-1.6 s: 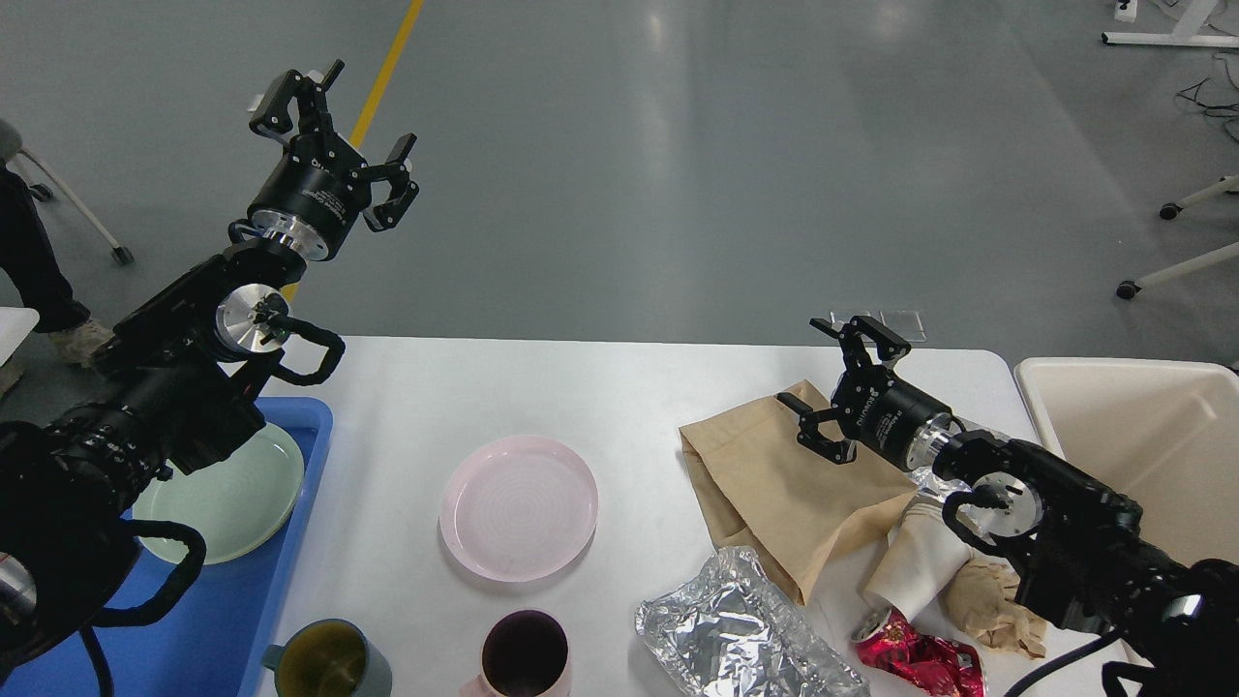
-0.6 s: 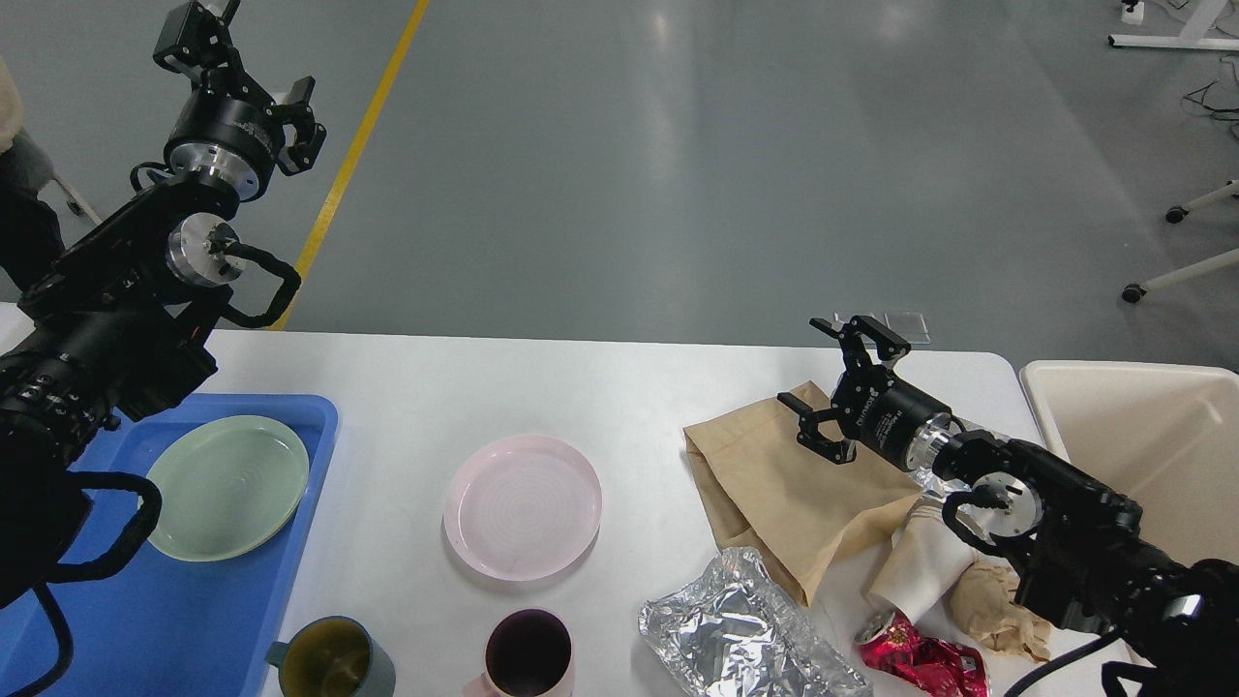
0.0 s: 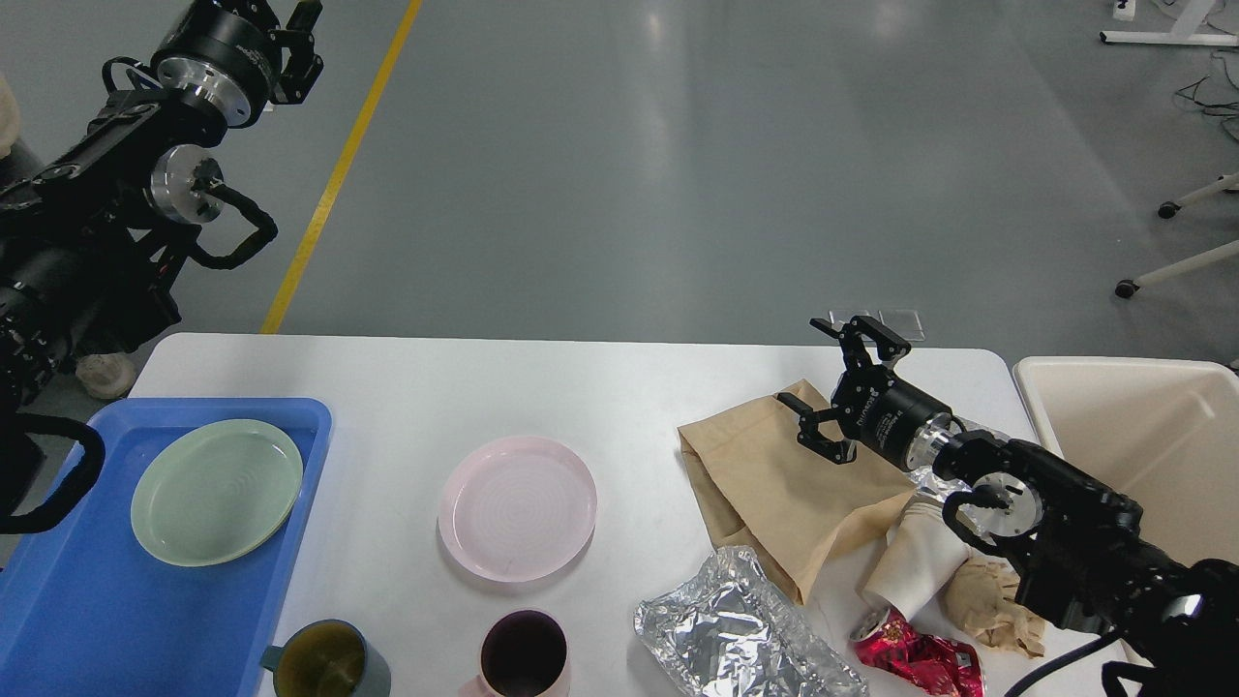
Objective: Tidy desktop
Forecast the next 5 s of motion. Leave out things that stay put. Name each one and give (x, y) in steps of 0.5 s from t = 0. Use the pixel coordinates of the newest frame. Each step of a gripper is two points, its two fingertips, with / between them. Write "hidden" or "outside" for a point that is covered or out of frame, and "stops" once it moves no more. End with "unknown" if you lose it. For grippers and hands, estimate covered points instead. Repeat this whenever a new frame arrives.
robot's left gripper: outside/(310, 3) outside/(329, 29) outside/(342, 82) (221, 103)/(169, 175) (220, 214)/(131, 248) (303, 373)/(203, 385) (370, 469)/(272, 466) (471, 559)/(377, 544) (588, 608)/(503, 589) (618, 635)/(537, 618) (617, 650)/(536, 635)

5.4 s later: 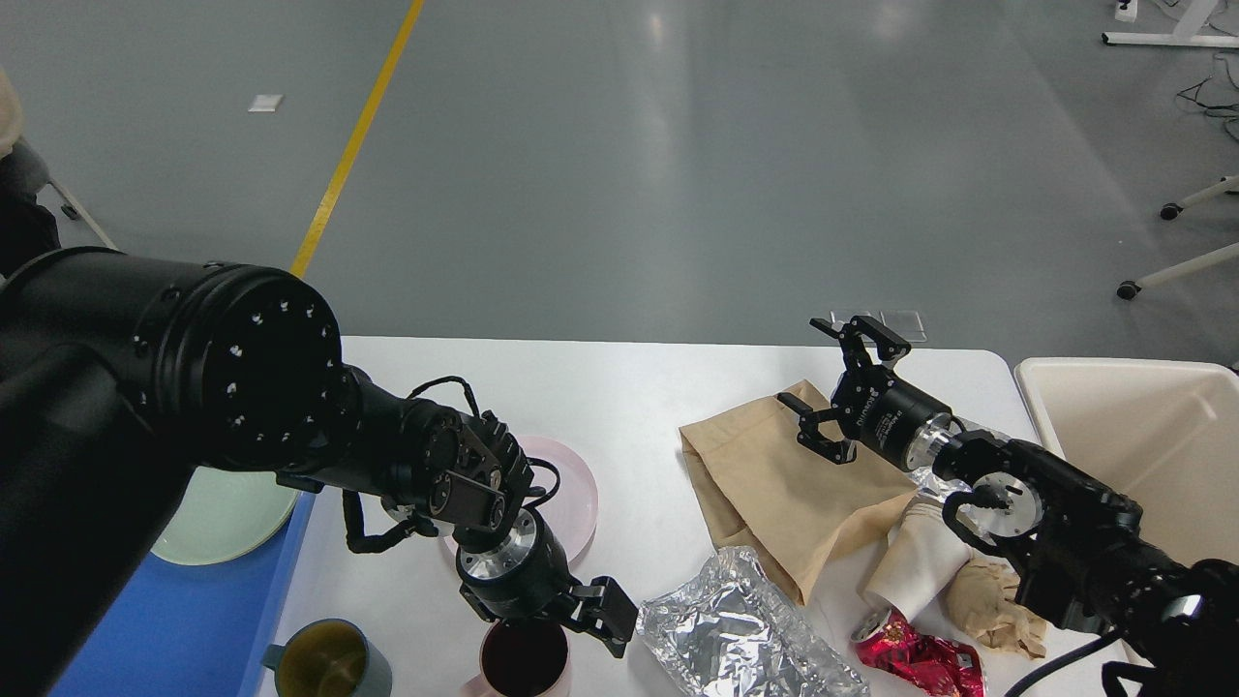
pink mug: (523, 658) (523, 658) (523, 658) (508, 668) (498, 674) (525, 667) (529, 663) (517, 639) (478, 519) (321, 469) (178, 437)
robot's left gripper: (620, 640)/(542, 629) (618, 653)/(560, 645) (583, 664)/(552, 659) (549, 672)/(549, 672) (538, 675)/(538, 675) (550, 651)/(550, 651) (552, 654)/(552, 654) (538, 613)/(538, 613) (503, 457)/(503, 457) (335, 389)/(335, 389) (182, 407)/(182, 407)

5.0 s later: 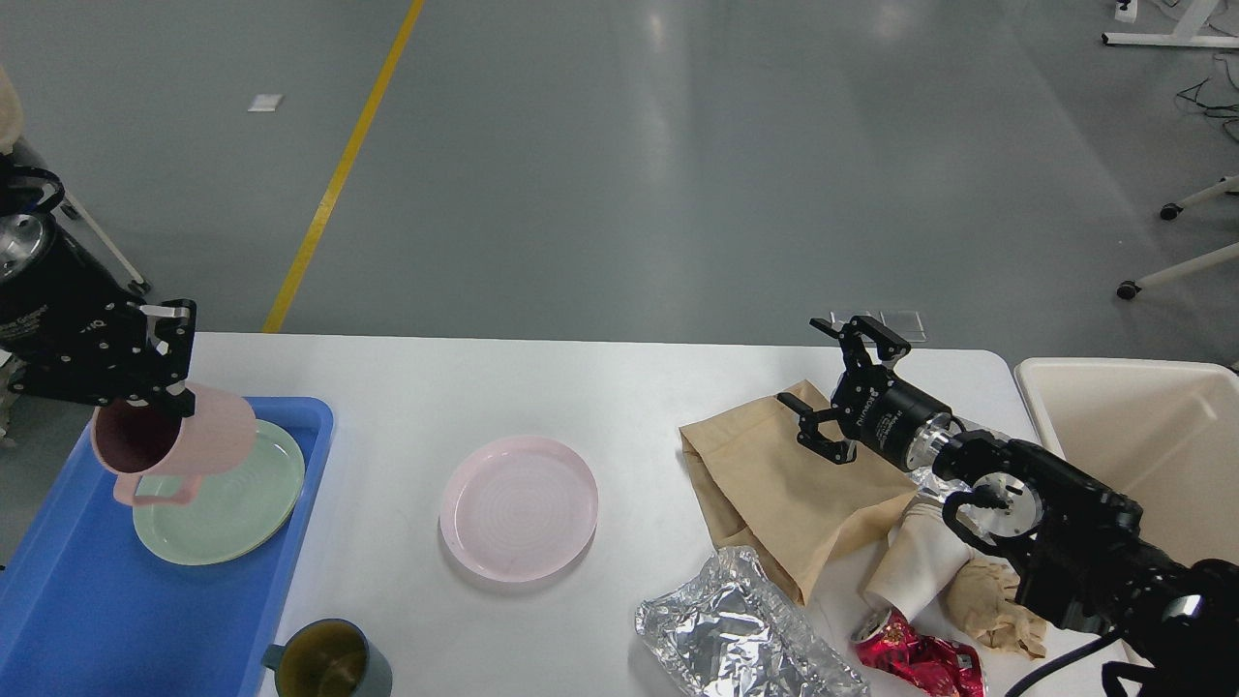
pink mug: (172, 440) (114, 525) (69, 606) (41, 635) (38, 634) (50, 652) (43, 661) (44, 654) stops
robot's left gripper: (176, 412)/(176, 412) (112, 496)/(112, 496) (81, 576)/(81, 576) (26, 610)/(26, 610) (35, 602)/(35, 602) (53, 633)/(40, 639) (72, 631)/outside (78, 601)/outside (137, 401)/(38, 439) (339, 436)/(248, 454) (403, 506)/(316, 521)

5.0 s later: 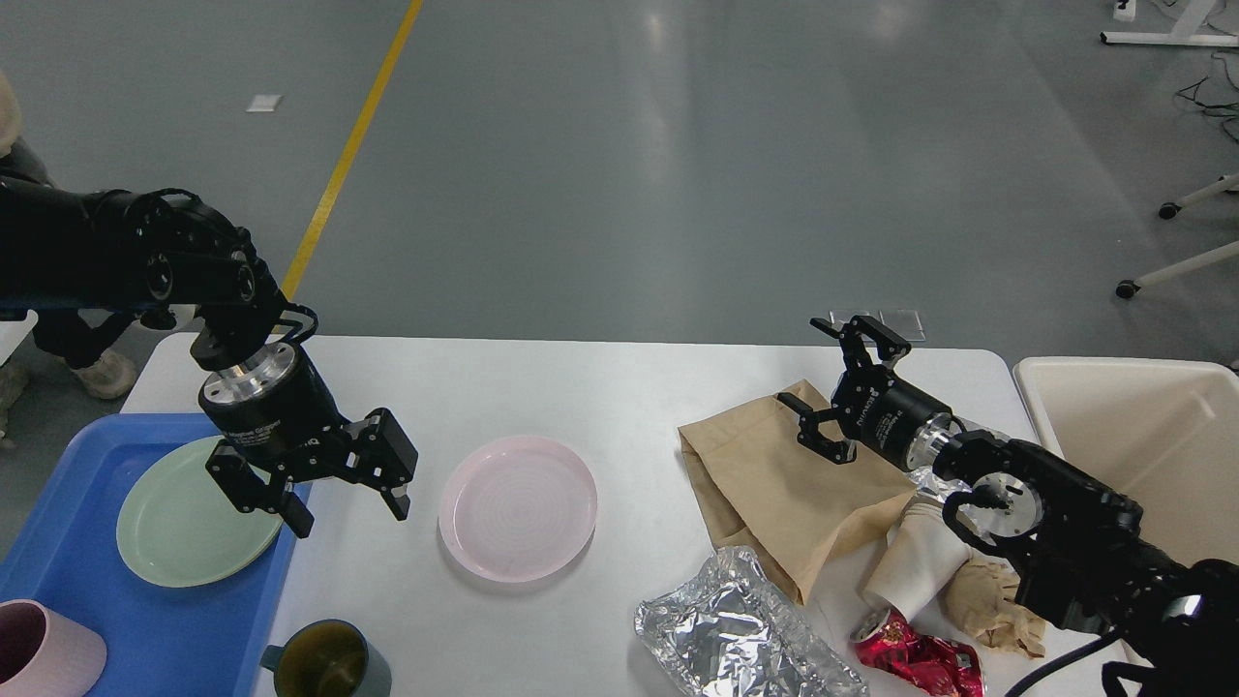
dark teal mug: (331, 662) (331, 662) (331, 662) (331, 662) (331, 662) (331, 666) (331, 665) (330, 661) (325, 654) (314, 674) (298, 676)
robot's left gripper: (404, 500)/(317, 514) (413, 605)/(321, 623) (414, 624)/(326, 641) (409, 646)/(324, 664) (401, 648)/(352, 658) (357, 690)/(357, 690) (372, 677)/(322, 689) (381, 623)/(322, 636) (373, 623)/(361, 626) (350, 666)/(350, 666) (331, 673)/(331, 673)

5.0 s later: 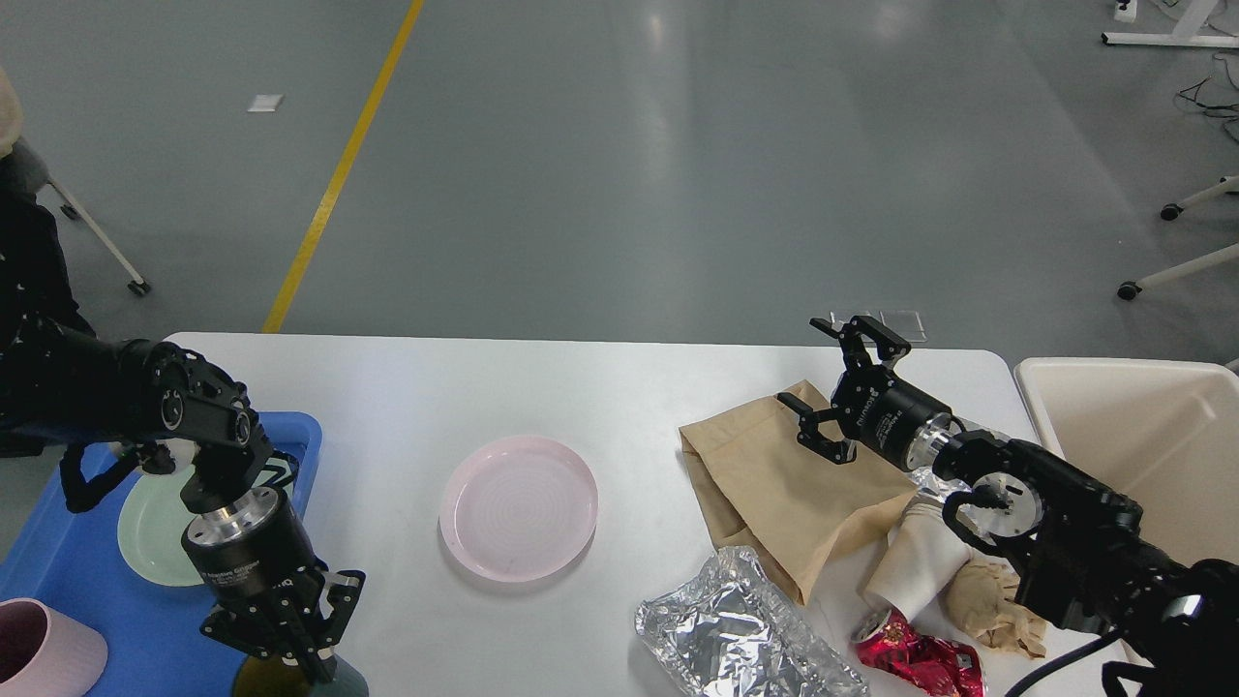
dark teal mug: (298, 676) (204, 649) (111, 638) (96, 649) (117, 660) stops
robot's left gripper: (330, 673)/(330, 673) (249, 624)/(249, 624) (132, 616)/(132, 616) (125, 614)/(125, 614) (150, 652)/(146, 653) (194, 625)/(97, 653) (229, 443)/(132, 466) (347, 400)/(273, 430) (433, 485)/(361, 487) (445, 508)/(386, 478) (457, 499)/(396, 481)

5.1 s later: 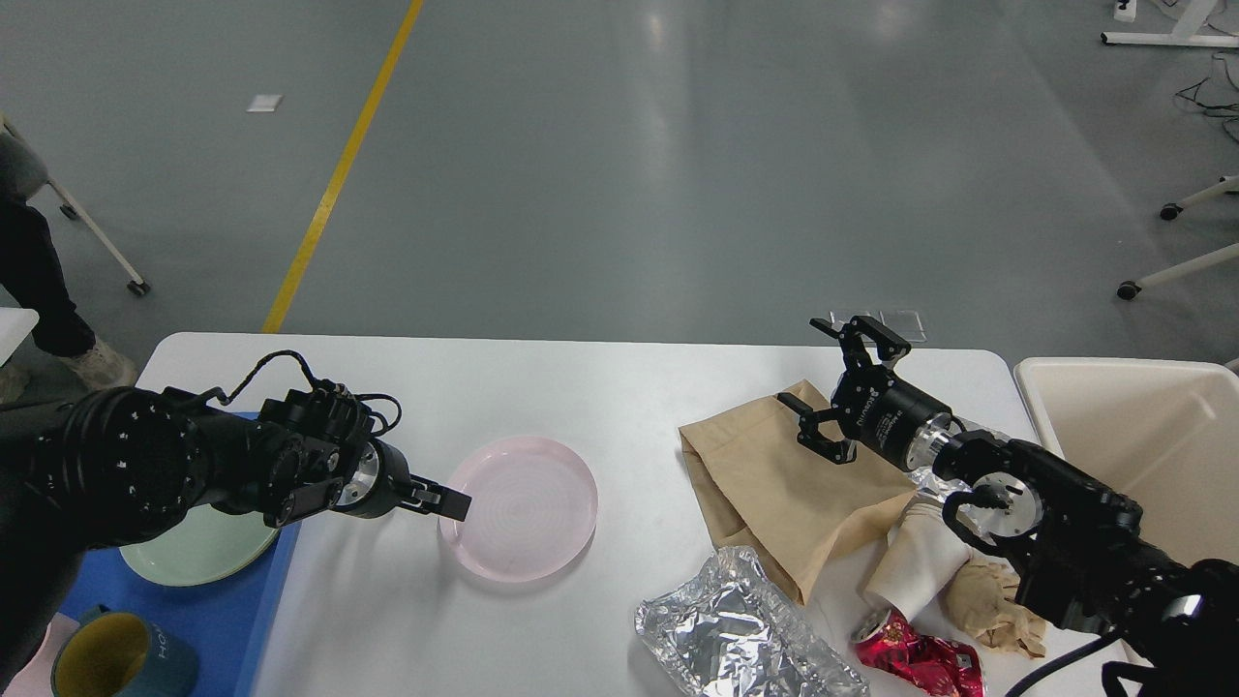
pink plate: (519, 509) (512, 525) (487, 570) (476, 558) (394, 540) (193, 504) (152, 480) (170, 495) (190, 511) (205, 507) (205, 507)
robot's left gripper: (459, 500)/(399, 483) (448, 506)/(429, 502) (422, 532)/(422, 532) (414, 516)/(414, 516) (303, 508)/(303, 508) (95, 484)/(95, 484) (53, 456)/(51, 456) (77, 461)/(68, 461) (103, 480)/(48, 482) (146, 494)/(49, 502) (370, 353)/(294, 370)

